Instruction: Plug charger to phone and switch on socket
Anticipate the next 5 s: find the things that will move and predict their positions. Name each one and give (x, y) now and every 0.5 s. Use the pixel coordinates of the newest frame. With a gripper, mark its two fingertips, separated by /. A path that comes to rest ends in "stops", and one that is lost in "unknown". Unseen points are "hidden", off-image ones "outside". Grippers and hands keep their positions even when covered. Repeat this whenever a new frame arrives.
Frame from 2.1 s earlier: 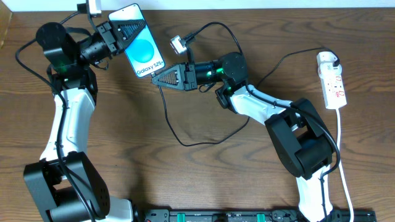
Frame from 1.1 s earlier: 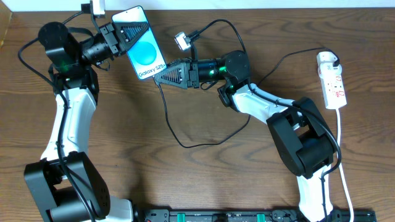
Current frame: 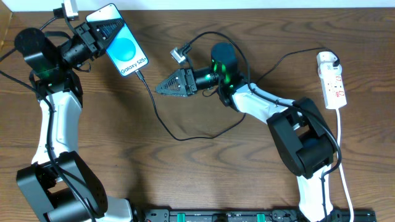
blue-screen smartphone: (117, 40) (122, 43) (147, 58) (185, 84) (203, 102) (211, 109) stops
black charging cable: (231, 128) (233, 127) (243, 128) (262, 131) (275, 134) (279, 135) stops
robot's left gripper: (122, 22)/(122, 22) (123, 24)/(123, 24) (155, 42)/(156, 42) (195, 73)/(196, 73) (213, 95)/(213, 95) (219, 101)/(221, 100) (217, 101)/(221, 100) (213, 102)/(227, 97) (206, 102)/(224, 96) (200, 102)/(220, 97) (193, 102)/(214, 98)
robot's right gripper: (159, 89)/(162, 92) (197, 65)/(204, 72) (219, 77)/(240, 83) (238, 67)/(266, 69) (243, 68)/(272, 69) (244, 70)/(273, 72) stops

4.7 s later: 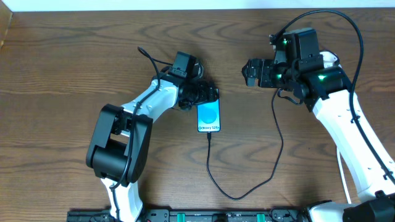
robot's left gripper: (197, 102)/(218, 98) (183, 105)/(205, 102) (153, 63)/(183, 62) (150, 66)/(180, 65) stops
robot's right gripper: (244, 71)/(273, 72) (244, 72)/(273, 73) (244, 72)/(274, 74) (245, 73)/(274, 73) (319, 55)/(351, 60) (330, 68)/(356, 72) (325, 76)/(349, 79) (328, 67)/(353, 69) (318, 72)/(342, 74) (316, 75)/(339, 77) (316, 74)/(338, 76)

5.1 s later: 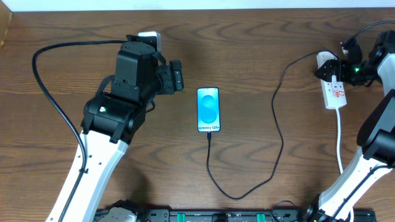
robot's left gripper: (150, 66)/(180, 65) (150, 66)/(180, 65) (150, 66)/(180, 65) (150, 66)/(180, 65) (150, 66)/(180, 65) (150, 66)/(180, 65) (149, 72)/(179, 71) (130, 90)/(162, 88) (130, 83)/(160, 81) (116, 103)/(144, 101) (103, 120)/(130, 115)
robot's right gripper: (316, 73)/(337, 76) (315, 76)/(336, 79) (315, 77)/(336, 79) (325, 70)/(350, 78) (350, 53)/(383, 62) stops

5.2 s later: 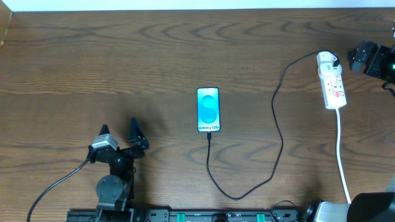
robot's left gripper: (107, 125)/(133, 118) (111, 127)/(139, 123) stops
robot's right gripper: (349, 53)/(382, 62) (349, 53)/(382, 62) (349, 53)/(382, 62) (349, 53)/(382, 62) (349, 53)/(382, 62) (350, 53)/(383, 62) (336, 62)/(376, 64) (306, 108)/(341, 107) (300, 124)/(333, 124) (301, 123)/(336, 123) (301, 123)/(336, 123)

